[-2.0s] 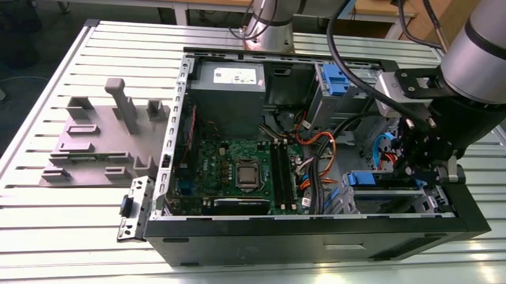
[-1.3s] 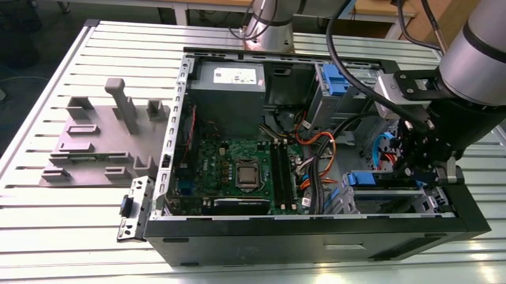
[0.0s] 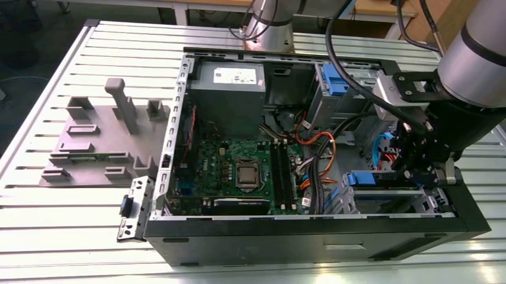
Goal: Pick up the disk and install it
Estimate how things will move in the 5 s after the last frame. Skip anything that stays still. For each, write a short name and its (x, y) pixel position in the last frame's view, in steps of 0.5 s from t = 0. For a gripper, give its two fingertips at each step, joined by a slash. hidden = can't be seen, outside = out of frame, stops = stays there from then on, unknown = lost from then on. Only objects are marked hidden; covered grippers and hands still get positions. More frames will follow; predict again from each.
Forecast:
gripper: (400, 170)/(402, 175) (402, 166)/(405, 174) (403, 165)/(406, 173) (405, 169)/(405, 169) (405, 168)/(405, 169) (405, 168)/(405, 168) (405, 168)/(406, 168) (402, 168)/(402, 168) (402, 168)/(402, 168) (403, 167)/(403, 167) (404, 164)/(405, 165)

